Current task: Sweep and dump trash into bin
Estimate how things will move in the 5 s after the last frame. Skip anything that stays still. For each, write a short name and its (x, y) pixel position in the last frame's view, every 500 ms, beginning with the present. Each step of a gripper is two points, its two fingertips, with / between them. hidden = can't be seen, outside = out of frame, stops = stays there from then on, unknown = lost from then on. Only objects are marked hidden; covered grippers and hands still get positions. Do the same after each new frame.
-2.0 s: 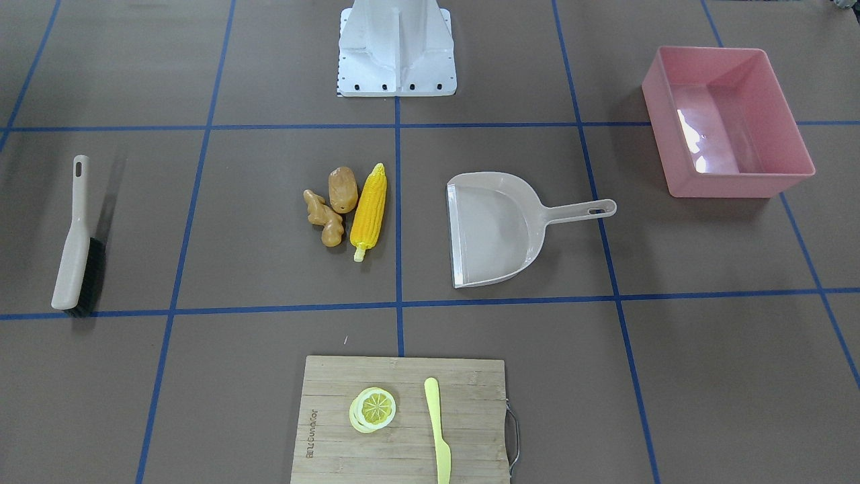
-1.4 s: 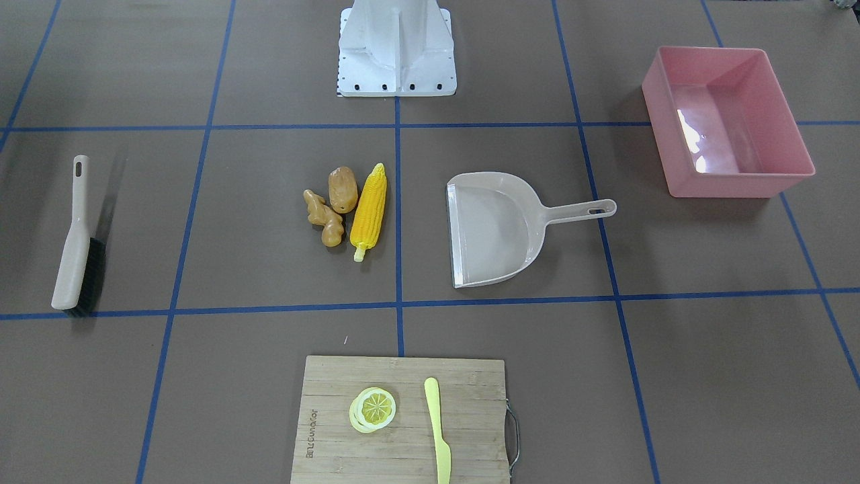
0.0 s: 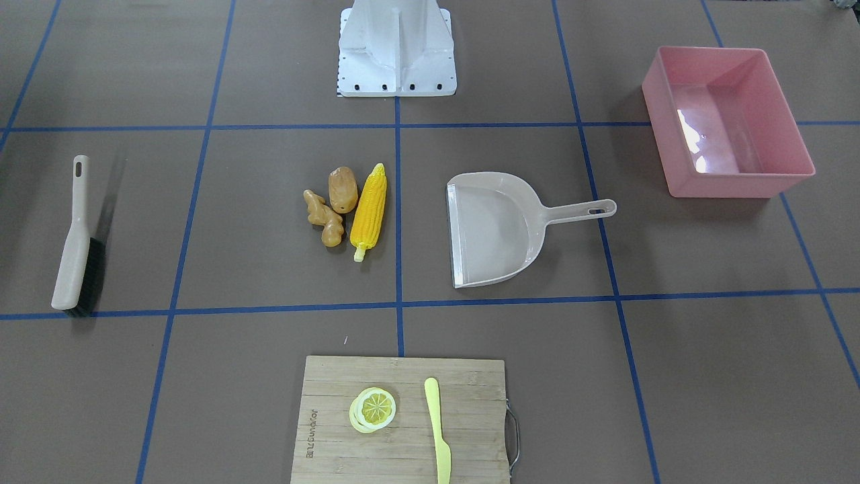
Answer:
white brush with black bristles: (77, 253) (77, 253) (77, 253) (77, 253) (77, 253) (77, 253) (72, 254) (68, 255) (65, 255) (47, 254) (30, 252)
robot's left gripper: outside outside outside outside (835, 185)/(769, 161) (693, 187)/(649, 152) (637, 213)/(612, 171) (601, 230)/(586, 188) (580, 231)/(569, 191) (577, 243)/(567, 203) (569, 237)/(563, 213)
robot's right gripper: outside outside (75, 182)/(24, 182) (98, 177)/(47, 177) (101, 174)/(56, 173) (104, 182)/(62, 182) (98, 187)/(81, 187) (100, 186)/(85, 186) (93, 189)/(78, 189) (88, 198)/(73, 200) (80, 178)/(65, 181)

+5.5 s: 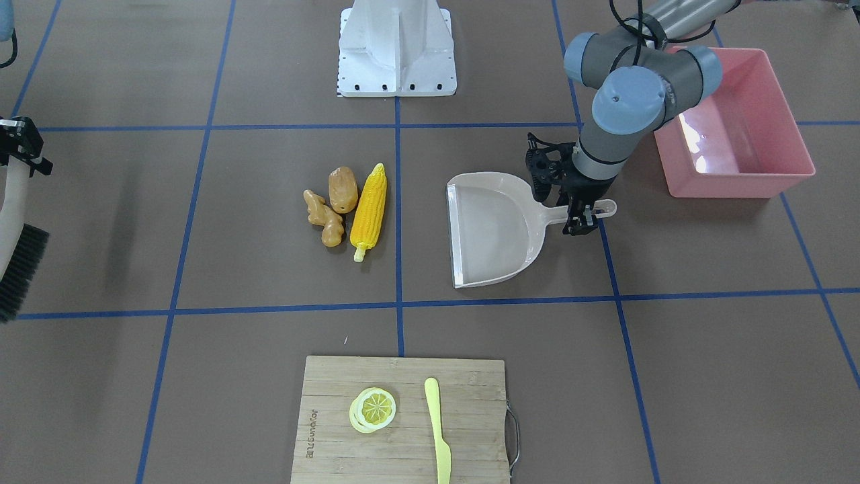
white brush with black bristles: (13, 250) (58, 234) (103, 218) (152, 207) (203, 197) (250, 188) (264, 180) (278, 172) (294, 168) (310, 166) (329, 170)
white dustpan: (503, 227) (504, 227) (506, 226) (491, 221) (473, 215) (455, 210) (448, 209) (442, 209) stops
brown potato: (343, 188) (343, 188) (343, 188) (343, 188) (343, 188) (343, 188) (343, 188) (343, 188) (345, 187) (349, 186) (362, 183)
ginger root: (324, 218) (324, 218) (324, 218) (324, 218) (324, 218) (324, 218) (324, 218) (324, 218) (326, 220) (330, 224) (342, 232)
robot's left gripper: (569, 234)/(563, 209) (570, 234)/(564, 210) (571, 228)/(568, 214) (569, 219)/(565, 205) (539, 212)/(536, 198) (522, 210)/(520, 195) (511, 207)/(510, 193) (504, 211)/(503, 197) stops
robot's right gripper: (53, 171)/(38, 173) (68, 156)/(55, 161) (128, 132)/(117, 136) (204, 120)/(194, 124) (265, 117)/(254, 121) (266, 114)/(256, 117) (275, 109)/(265, 111) (297, 105)/(287, 107) (312, 99)/(303, 102) (326, 98)/(317, 101) (344, 107)/(335, 110)

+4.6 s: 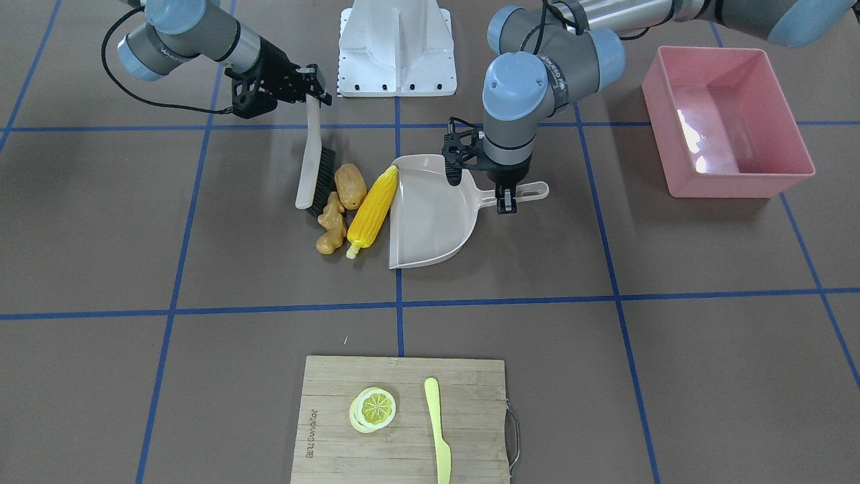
white brush with black bristles: (314, 165) (335, 172) (364, 176) (389, 179) (401, 179) (365, 197) (324, 216) (313, 221) (315, 219) (325, 221) (339, 225)
white dustpan: (439, 208) (439, 208) (440, 208) (441, 208) (442, 208) (444, 210) (447, 211) (447, 212) (447, 212) (450, 215) (456, 219)
yellow corn cob: (372, 210) (384, 213) (407, 223) (426, 230) (431, 231) (433, 233) (435, 235) (435, 236) (435, 236) (439, 239) (446, 244)
brown potato: (351, 186) (367, 182) (394, 186) (419, 190) (431, 190) (434, 191) (435, 192) (435, 193) (435, 195) (439, 197) (445, 201)
ginger root: (331, 225) (347, 234) (358, 242) (367, 248) (367, 249) (368, 249) (369, 249) (370, 249) (371, 249) (380, 252) (391, 255)
robot's left gripper: (503, 213)/(502, 199) (504, 213)/(503, 199) (505, 213)/(504, 200) (505, 214)/(504, 200) (506, 214)/(505, 200) (507, 214)/(506, 200) (511, 215)/(509, 201) (512, 216)/(511, 203) (513, 218)/(511, 204) (513, 220)/(511, 207) (521, 225)/(519, 211)
robot's right gripper: (330, 101)/(321, 103) (351, 109)/(342, 112) (380, 116)/(370, 119) (405, 114)/(394, 117) (417, 113)/(406, 116) (398, 124)/(387, 126) (348, 141)/(336, 143) (308, 150)/(297, 154) (311, 150)/(300, 155) (320, 159)/(309, 164) (331, 159)/(321, 165)

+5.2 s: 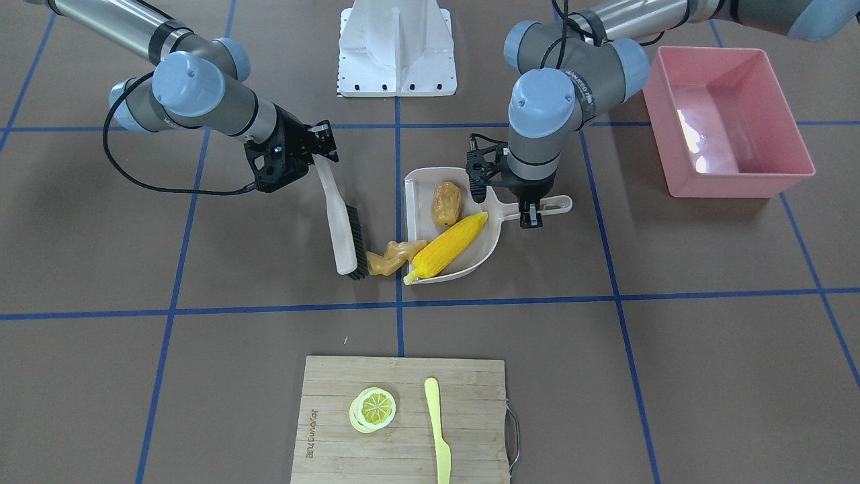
white brush with black bristles: (344, 226) (340, 232) (335, 239) (344, 242) (363, 242) (382, 241) (399, 234) (389, 240) (380, 246) (346, 255) (241, 273)
white dustpan: (458, 221) (465, 221) (472, 221) (474, 221) (471, 223) (469, 225) (469, 225) (467, 226) (465, 227) (459, 229) (442, 231)
brown potato: (447, 203) (454, 203) (461, 203) (462, 203) (460, 202) (458, 201) (458, 198) (454, 198) (449, 198) (441, 198) (422, 200)
ginger root: (395, 257) (395, 257) (394, 257) (401, 254) (413, 250) (426, 246) (438, 239) (437, 238) (436, 237) (431, 237) (413, 240)
robot's right gripper: (336, 158)/(325, 164) (341, 158)/(331, 163) (337, 163)/(326, 168) (332, 175)/(321, 179) (353, 175)/(342, 180) (374, 173)/(363, 177) (393, 164)/(382, 169) (404, 160)/(392, 165) (399, 165)/(387, 169) (363, 177)/(351, 181) (269, 208)/(257, 210)

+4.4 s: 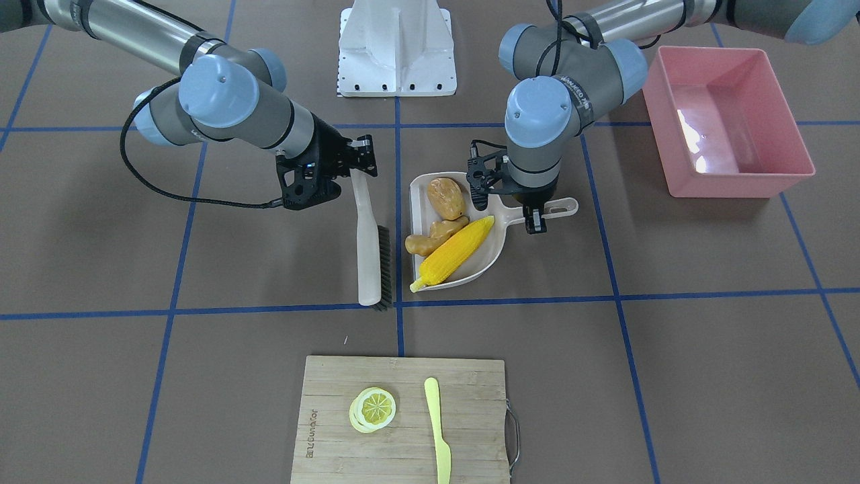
white brush with black bristles: (372, 250) (267, 269) (162, 287) (99, 302) (70, 313) hidden hidden hidden hidden hidden hidden
white dustpan: (464, 229) (446, 231) (429, 233) (458, 222) (528, 200) (580, 175) (621, 148) (664, 123) (712, 111) (754, 100) (777, 90)
yellow corn cob: (456, 251) (440, 255) (424, 259) (458, 251) (533, 232) (588, 205) (631, 174) (676, 146) (730, 133) (778, 122) (807, 112)
brown potato: (446, 198) (427, 199) (408, 201) (434, 187) (498, 161) (547, 136) (588, 113) (630, 93) (675, 83) (715, 75) (739, 67)
ginger root: (435, 237) (418, 239) (400, 242) (430, 232) (499, 211) (553, 185) (597, 158) (642, 133) (694, 122) (742, 113) (768, 105)
robot's left gripper: (532, 229)/(530, 215) (522, 235)/(519, 221) (497, 240)/(493, 227) (517, 229)/(511, 214) (605, 206)/(594, 190) (670, 165)/(658, 151) (714, 124)/(702, 111) (750, 100)/(737, 88) (784, 85)/(770, 74) (819, 67)/(803, 57) (853, 50)/(836, 40)
robot's right gripper: (377, 172)/(365, 176) (294, 201)/(282, 203) (190, 215)/(178, 217) (137, 204)/(126, 206) (117, 219)/(103, 223) (46, 234)/(29, 240) outside outside outside outside outside

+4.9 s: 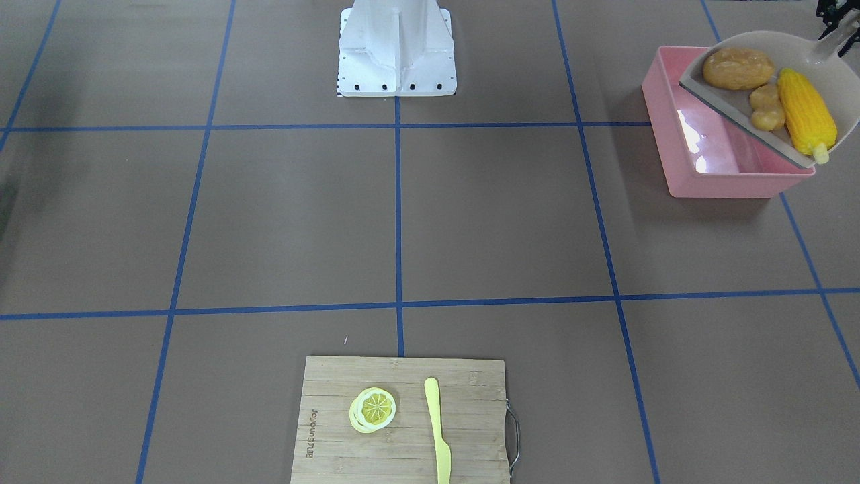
white dustpan: (777, 93) (782, 78) (786, 62) (791, 51) (795, 50) (800, 52) (807, 58) (808, 63) (803, 67) stops
yellow corn cob: (806, 114) (809, 100) (811, 85) (813, 74) (813, 72) (816, 74) (825, 81) (808, 88) (758, 96) (708, 103) (707, 100)
brown potato: (738, 70) (746, 54) (754, 37) (762, 25) (768, 25) (774, 27) (782, 36) (770, 53) (733, 81) (695, 110) (697, 111)
ginger root: (767, 108) (771, 92) (775, 77) (778, 65) (780, 64) (783, 66) (791, 75) (776, 85) (731, 99) (686, 113) hidden
robot's left gripper: (849, 53)/(832, 43) outside/(850, 27) outside/(853, 17) outside/(856, 16) outside outside outside outside outside outside outside
robot's right gripper: outside (1, 163)/outside (16, 177)/(2, 177) (27, 183)/(11, 183) (39, 182)/outside (36, 197)/outside outside outside outside outside outside

